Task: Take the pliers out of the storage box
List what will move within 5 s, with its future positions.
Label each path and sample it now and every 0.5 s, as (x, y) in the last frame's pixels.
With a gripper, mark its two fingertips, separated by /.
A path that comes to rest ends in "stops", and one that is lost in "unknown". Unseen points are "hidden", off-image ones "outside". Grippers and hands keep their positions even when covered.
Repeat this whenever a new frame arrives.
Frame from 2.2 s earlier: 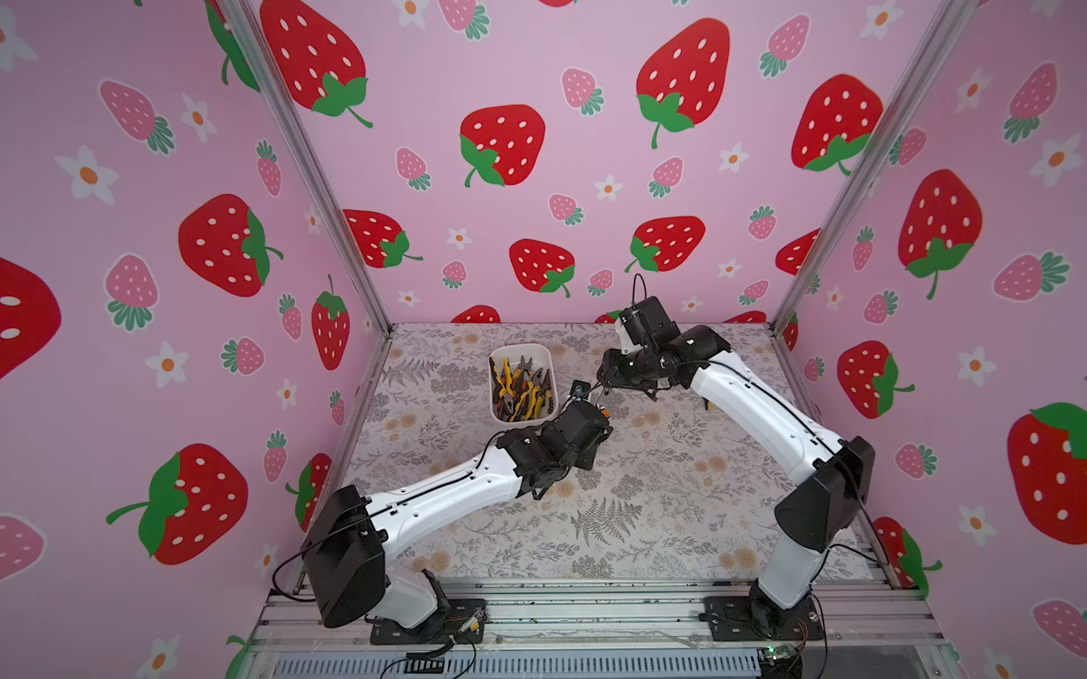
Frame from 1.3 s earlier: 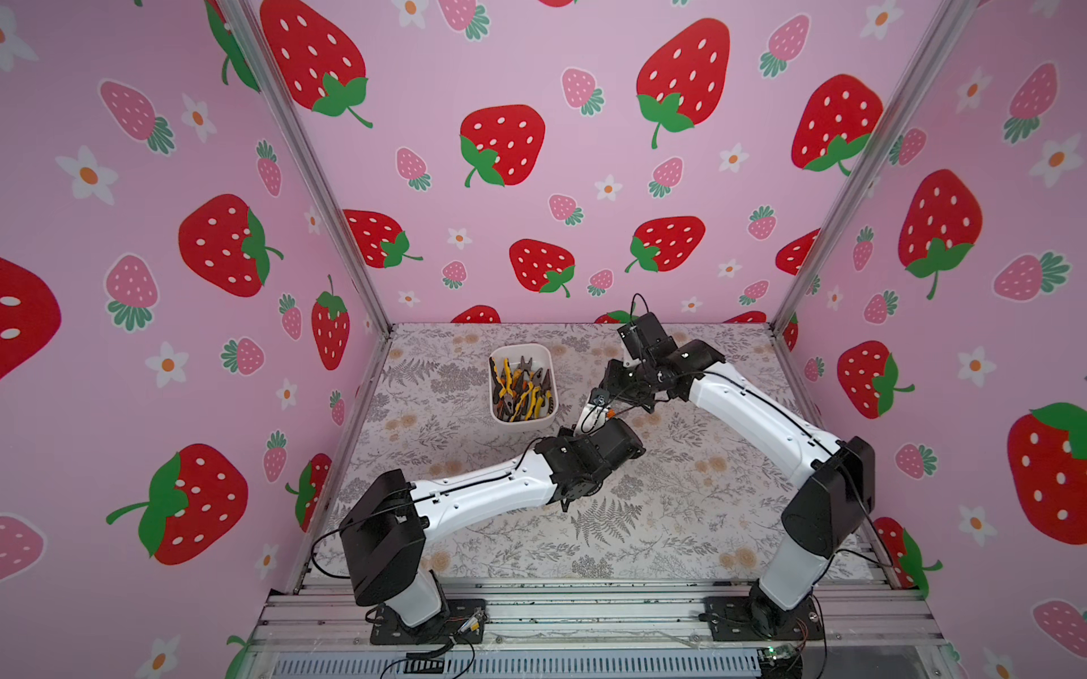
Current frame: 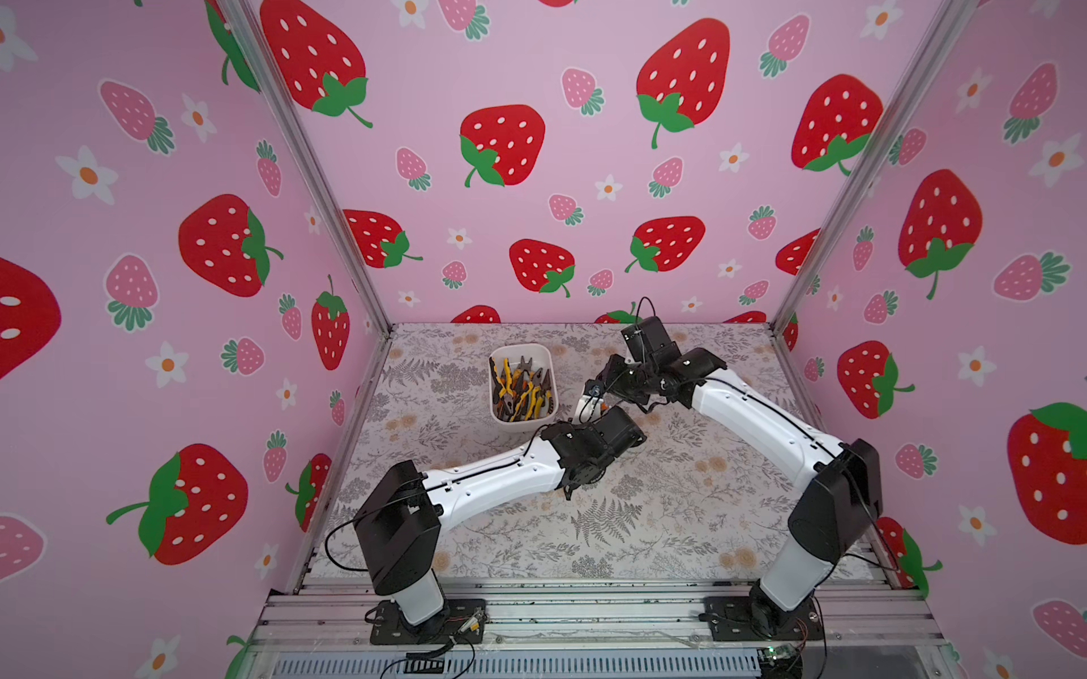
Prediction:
orange-handled pliers: hidden hidden hidden (618, 428) (664, 407) (679, 387) (691, 387) stops
robot's right gripper: (594, 385)/(606, 391) (593, 388)/(599, 391) (595, 394)/(601, 397) (628, 389)/(635, 391) (677, 368)/(683, 370) (677, 355)/(683, 356) (682, 359)/(687, 360) (680, 361)/(685, 362) (679, 366)/(684, 367) (682, 366)/(688, 367) (676, 364)/(696, 367)

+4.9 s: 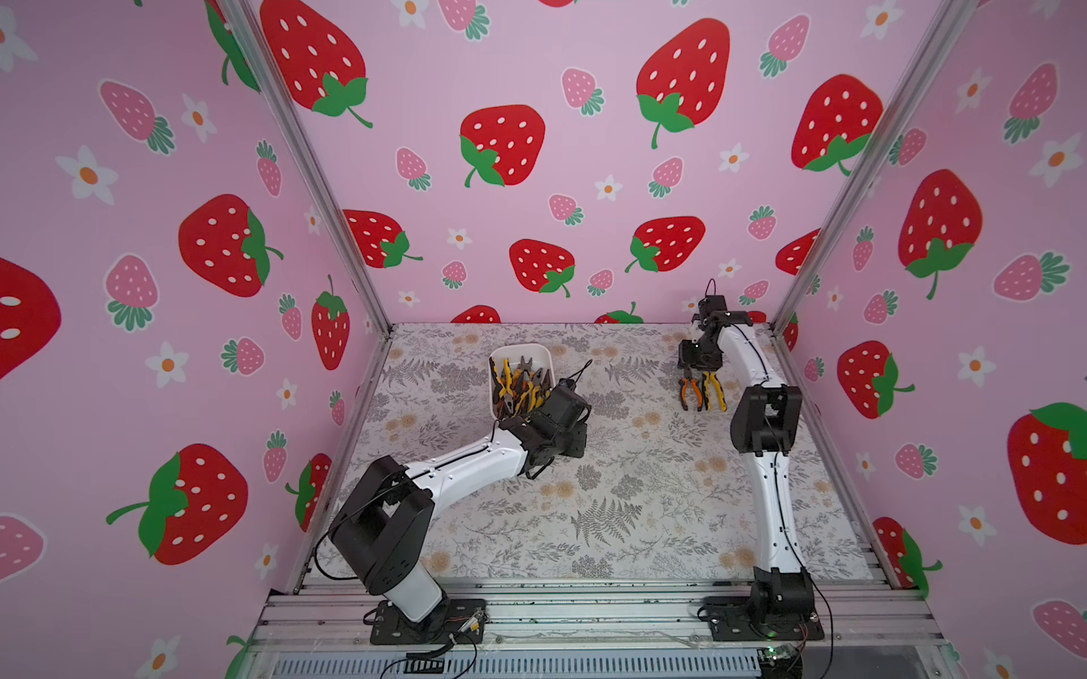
robot's left gripper: (563, 432)/(583, 435) (560, 424)/(581, 428) (502, 420)/(522, 418) (498, 398)/(517, 397) (497, 381)/(515, 381) (503, 389)/(523, 389) (523, 387)/(539, 391) (517, 387)/(530, 392) (516, 400)/(526, 404) (516, 404)/(521, 406) (509, 398)/(514, 400)
robot's right gripper: (677, 365)/(696, 368) (685, 332)/(707, 335) (643, 424)/(665, 425) (649, 454)/(673, 454) (653, 468)/(676, 469) (652, 469)/(675, 469) (652, 476)/(676, 476) stops

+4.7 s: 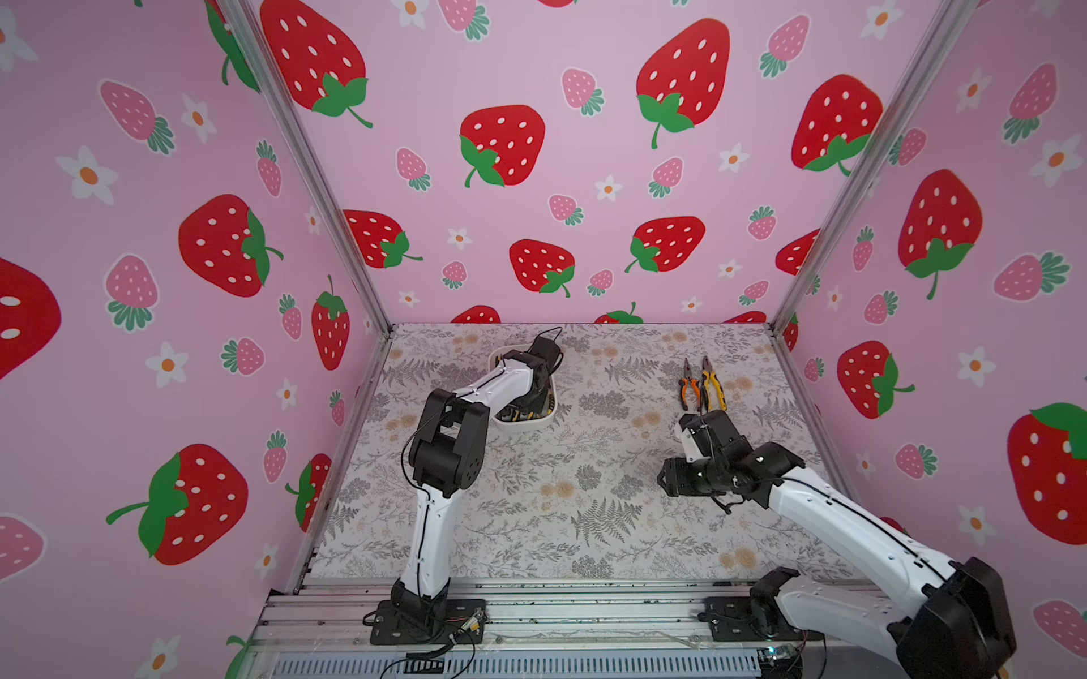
yellow-handled pliers: (533, 389) (529, 393) (542, 411) (559, 432) (574, 446) (580, 453) (586, 456) (596, 452) stops
robot's left gripper: (516, 404)/(521, 406) (505, 380)/(511, 381) (536, 420)/(542, 421) (555, 442)/(560, 441) (570, 456)/(575, 456) (577, 460)/(582, 460) (572, 461)/(584, 461) (577, 463)/(590, 463) (581, 471)/(594, 472) stops
robot's right gripper: (656, 482)/(679, 482) (654, 478)/(677, 478) (607, 437)/(624, 440) (586, 415)/(599, 421) (576, 423)/(590, 429) (577, 421)/(584, 424) (578, 422)/(582, 424) (590, 421)/(594, 423) stops

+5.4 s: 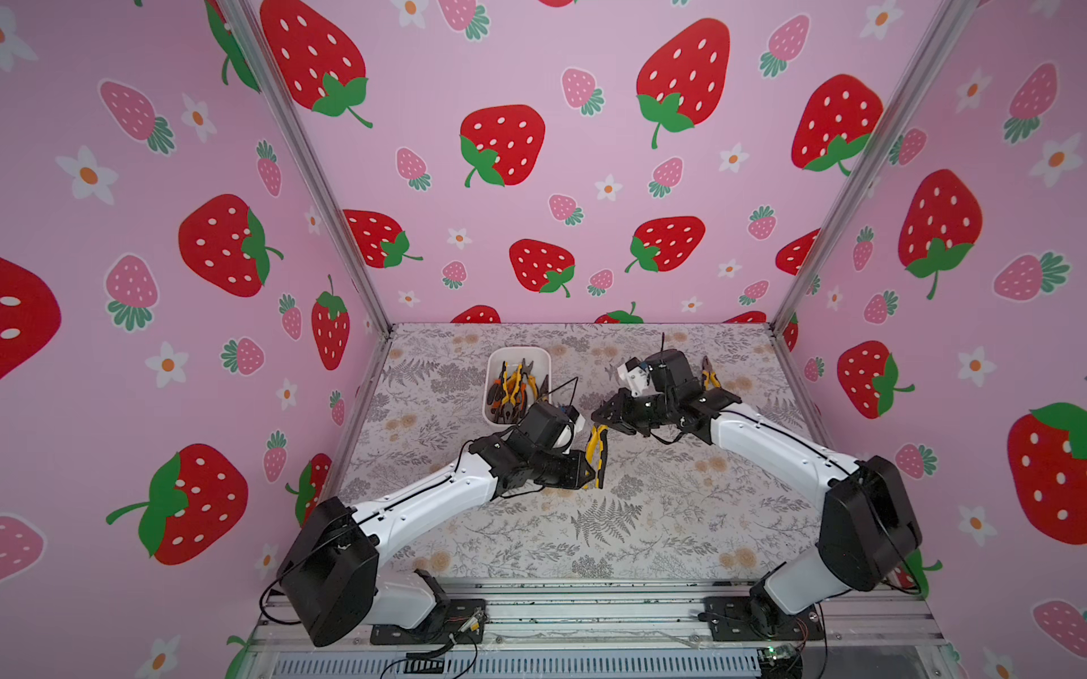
yellow-handled pliers: (598, 448) (598, 450) (593, 454) hidden hidden hidden (631, 438) (656, 411) (658, 399) (663, 394) (668, 389)
robot's left gripper: (589, 475)/(595, 476) (589, 477)/(594, 478) (569, 478)/(575, 480) (560, 463)/(566, 465) (561, 461)/(566, 463) (562, 457)/(577, 465) stops
robot's right gripper: (591, 418)/(594, 420) (590, 420)/(595, 423) (589, 395)/(604, 401) (584, 412)/(601, 419) (588, 418)/(597, 422) (593, 418)/(602, 421) (636, 393)/(646, 395) (655, 382)/(664, 383) (651, 373)/(660, 374) (662, 364)/(671, 365) (661, 366)/(670, 367)

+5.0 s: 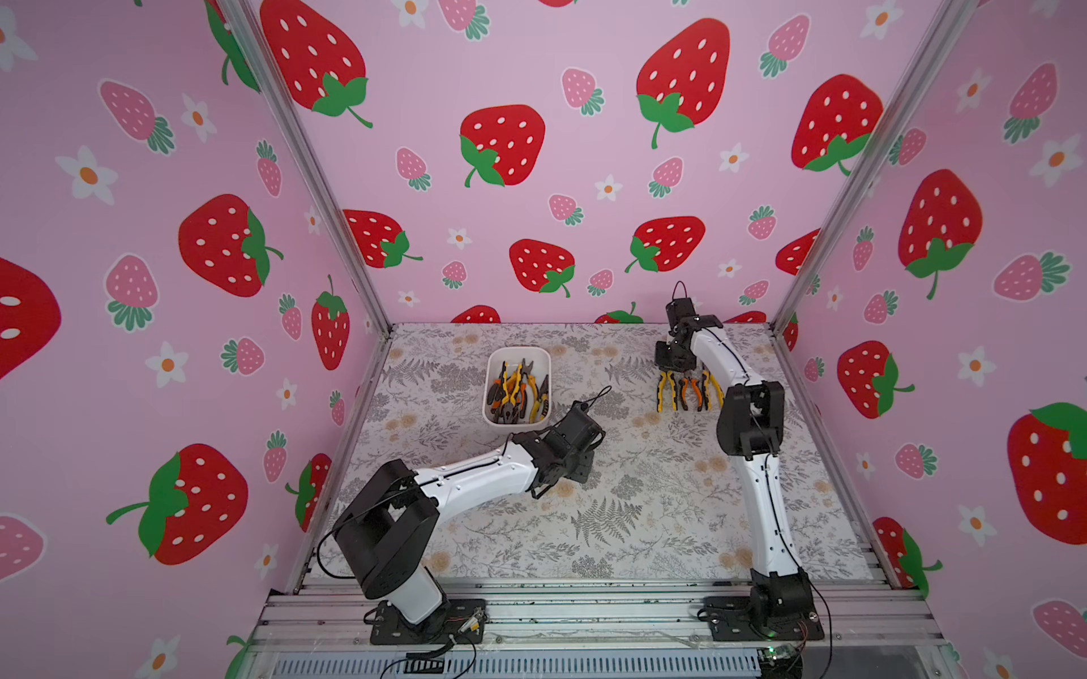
robot's left gripper: (568, 455)/(583, 460) (567, 454)/(582, 459) (565, 456)/(580, 461) (565, 456)/(580, 461) (564, 456)/(580, 460) (563, 455)/(579, 460) (543, 437)/(561, 440) (502, 400)/(518, 399) (500, 387)/(515, 388) (501, 375)/(514, 376) (499, 375)/(509, 377)
robot's right gripper: (661, 366)/(670, 367) (659, 367)/(669, 369) (659, 368)/(667, 369) (657, 368)/(665, 369) (654, 367)/(662, 368) (649, 366)/(664, 368) (658, 338)/(678, 340) (631, 468)/(651, 463) (646, 489)/(666, 485) (649, 495)/(669, 492) (651, 499)/(672, 496)

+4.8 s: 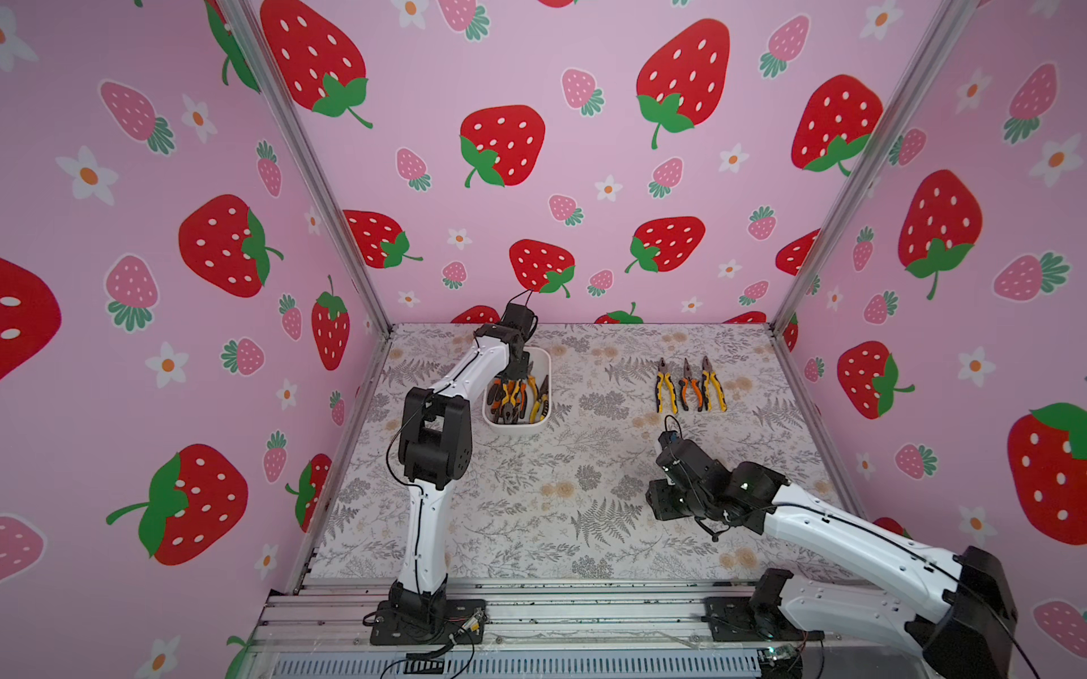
black and yellow pliers: (510, 392) (510, 394) (508, 392) (530, 406) (554, 424) (576, 441) (588, 446) (559, 435) (549, 416) (547, 416) (562, 418)
robot's left gripper: (500, 370)/(511, 372) (504, 378)/(506, 379) (500, 375)/(504, 375) (527, 392)/(531, 391) (551, 406)/(554, 404) (587, 436)/(590, 434) (606, 438)/(607, 436) (573, 426)/(574, 424) (566, 401)/(566, 399) (544, 404)/(547, 403) (563, 404)/(568, 403)
robot's right gripper: (651, 499)/(672, 496) (650, 500)/(671, 497) (645, 499)/(665, 496) (583, 473)/(598, 471) (570, 440)/(584, 440) (597, 438)/(612, 428) (616, 463)/(631, 443) (583, 475)/(598, 462) (559, 456)/(576, 444) (558, 443)/(580, 438) (557, 424)/(577, 428)

